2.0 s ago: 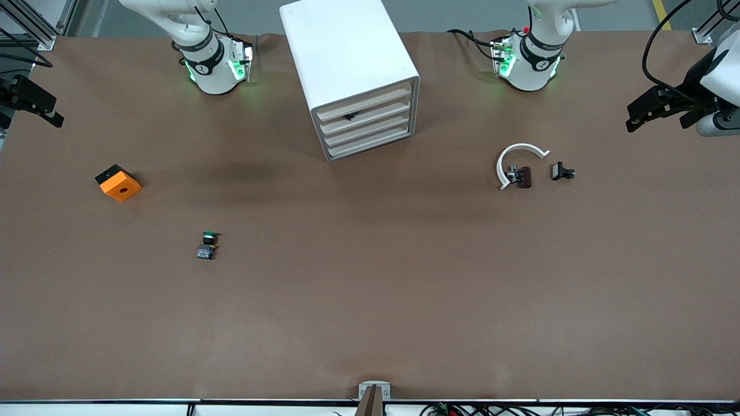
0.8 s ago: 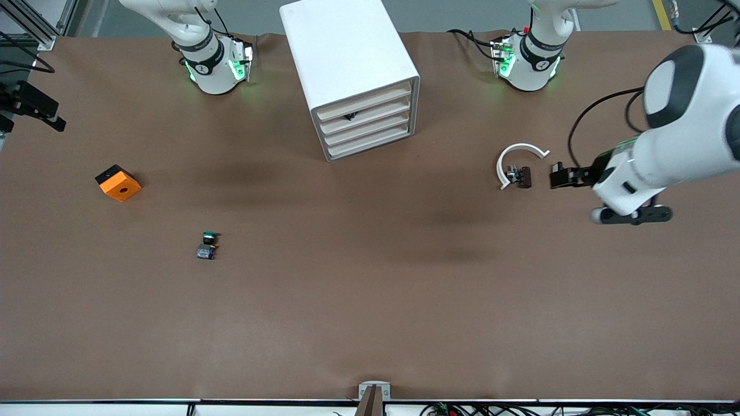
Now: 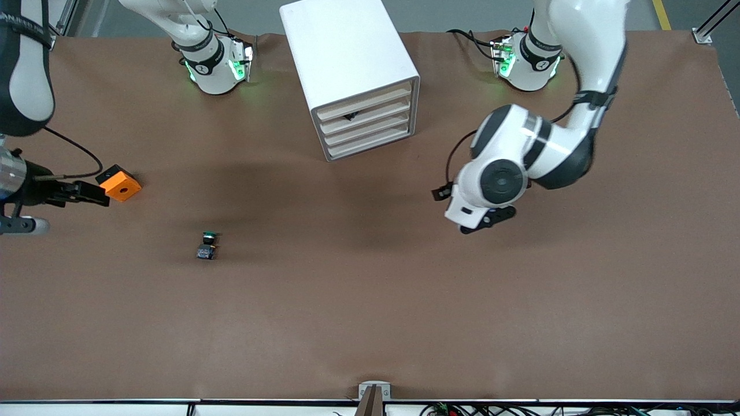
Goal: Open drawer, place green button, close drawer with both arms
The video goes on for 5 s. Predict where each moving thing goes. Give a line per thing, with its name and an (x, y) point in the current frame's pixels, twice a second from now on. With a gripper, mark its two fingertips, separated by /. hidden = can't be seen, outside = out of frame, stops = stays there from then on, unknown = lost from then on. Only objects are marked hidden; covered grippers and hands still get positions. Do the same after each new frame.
green push button: (208, 245) (208, 245) (208, 245) (208, 245) (208, 245) (208, 245) (208, 245) (223, 237) (268, 210) (319, 174) (349, 155)
white drawer: (362, 120) (362, 120) (362, 120) (362, 120) (362, 120) (362, 120) (362, 121) (365, 128) (370, 140) (373, 145) (373, 147)
robot's left gripper: (443, 191)/(475, 178) (403, 181)/(420, 153) (387, 164)/(391, 136) (381, 159)/(382, 134) (376, 143)/(374, 125) (376, 132)/(375, 120) (376, 127)/(375, 124) (379, 142)/(379, 139) (385, 162)/(384, 159) (386, 168)/(386, 165) (384, 192)/(383, 177)
robot's right gripper: (66, 203)/(107, 202) (131, 232)/(168, 237) (160, 254)/(193, 260) (178, 252)/(208, 257) (185, 247)/(214, 253) (188, 249)/(217, 254) (196, 248)/(215, 252) (210, 245)/(222, 249) (262, 212)/(274, 219) (315, 171)/(326, 180) (340, 156)/(351, 165)

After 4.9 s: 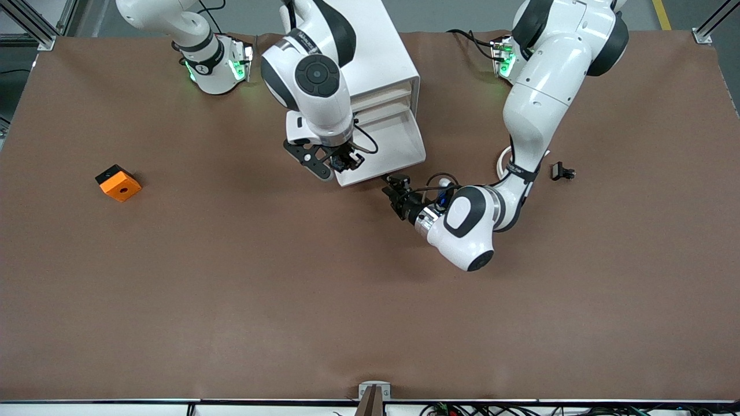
green push button: (345, 156) (363, 152) (366, 157) stops
robot's left gripper: (384, 187)/(383, 176) (400, 218)/(401, 190) (424, 233)/(427, 199) (453, 248)/(454, 210) (477, 254)/(480, 213) (492, 254)/(498, 215) (498, 251)/(509, 213) (470, 239)/(497, 213) (410, 226)/(440, 208) (388, 206)/(417, 194) (385, 183)/(413, 171)
robot's right gripper: (337, 156)/(348, 165) (355, 155)/(366, 162) (359, 164)/(371, 170) (360, 164)/(371, 170) (361, 162)/(372, 169) (358, 160)/(376, 170) (354, 160)/(380, 175) (310, 187)/(341, 202) (232, 223)/(266, 234) (125, 228)/(163, 233) (54, 213)/(99, 218)

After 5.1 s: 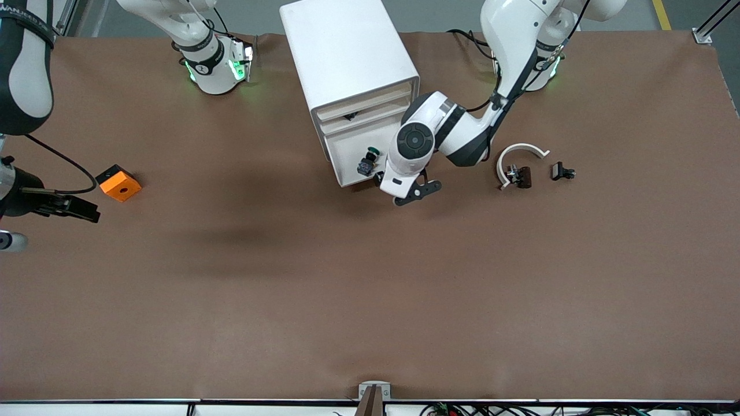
green push button: (368, 161) (366, 155) hidden hidden hidden (356, 132) stops
white drawer: (373, 147) (370, 140) (367, 134) (365, 127) (362, 121) stops
robot's left gripper: (384, 181)/(412, 170) (376, 173)/(405, 164) (363, 158)/(392, 153) (358, 145)/(386, 141) (355, 140)/(383, 136) (355, 154)/(384, 148) (391, 211)/(420, 200) (474, 251)/(506, 238) (551, 243)/(590, 231) (596, 218)/(637, 203) (628, 166)/(678, 157)
robot's right gripper: (51, 212)/(96, 218) (54, 199)/(99, 204) (9, 143)/(58, 150) (24, 129)/(70, 135) (25, 125)/(70, 131) (19, 126)/(64, 132) (5, 129)/(54, 130) stops

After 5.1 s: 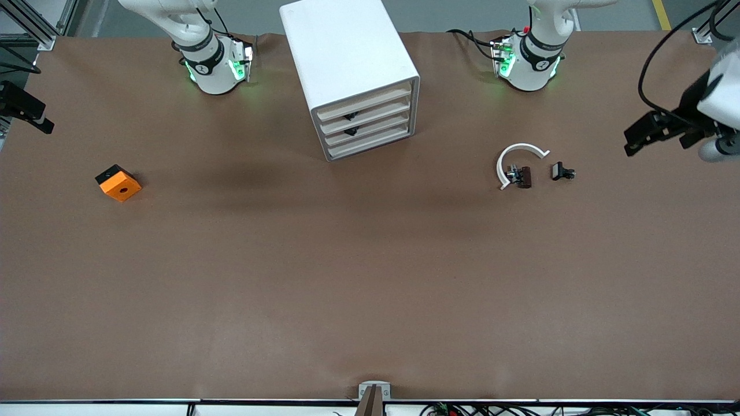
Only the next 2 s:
robot's left gripper: (628, 153)/(679, 145) (615, 116)/(663, 110) (614, 117)/(662, 111) (621, 120)/(669, 114) (623, 115)/(672, 108)

